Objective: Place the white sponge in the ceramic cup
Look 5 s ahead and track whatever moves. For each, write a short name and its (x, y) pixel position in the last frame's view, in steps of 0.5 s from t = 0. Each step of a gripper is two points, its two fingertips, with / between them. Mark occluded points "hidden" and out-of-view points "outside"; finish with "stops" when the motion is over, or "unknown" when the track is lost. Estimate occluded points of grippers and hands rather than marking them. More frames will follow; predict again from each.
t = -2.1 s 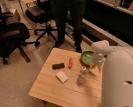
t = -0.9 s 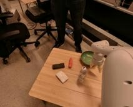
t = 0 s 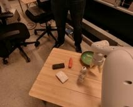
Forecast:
robot's right gripper: (92, 68)/(102, 74) (89, 64)/(100, 68) (84, 60)/(95, 64) (76, 59)/(88, 61) (76, 59)/(87, 61) (70, 61)/(81, 62) (71, 66)/(82, 65) (70, 66)/(82, 65) (64, 71)/(75, 68) (61, 75)/(71, 70) (60, 77)/(69, 72)

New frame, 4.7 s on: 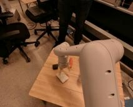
white sponge: (62, 77) (62, 77) (62, 77) (62, 76) (62, 74) (66, 72) (71, 75) (81, 73) (86, 74) (90, 76) (93, 82)
small plastic bottle: (82, 75) hidden hidden hidden hidden (82, 75) (83, 75) (84, 75) (89, 76) (95, 82) (101, 90)
robot's right gripper: (60, 75)/(70, 71) (59, 77)/(68, 73) (59, 77)/(65, 73) (62, 74)/(63, 74) (63, 72)/(64, 71) (68, 69)/(68, 68) (73, 72)/(74, 72) (83, 70)/(84, 70) (91, 71)/(92, 71) (90, 71)/(91, 71) (96, 78)/(97, 78)

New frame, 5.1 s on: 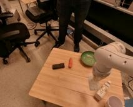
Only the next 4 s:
white sponge: (94, 83) (102, 87) (107, 92) (113, 96) (115, 98) (116, 97) (116, 97) (113, 99) (113, 102)
ceramic cup: (114, 103) (114, 103) (114, 103) (114, 103) (114, 103) (114, 103) (114, 102) (112, 104) (112, 105)
robot's right gripper: (97, 79)/(98, 79) (106, 84)/(107, 84) (113, 92)/(114, 92) (119, 97)/(121, 97) (122, 100)/(124, 100) (122, 98)/(123, 98) (116, 95)/(124, 97) (110, 95)/(128, 99) (109, 96)/(127, 100)

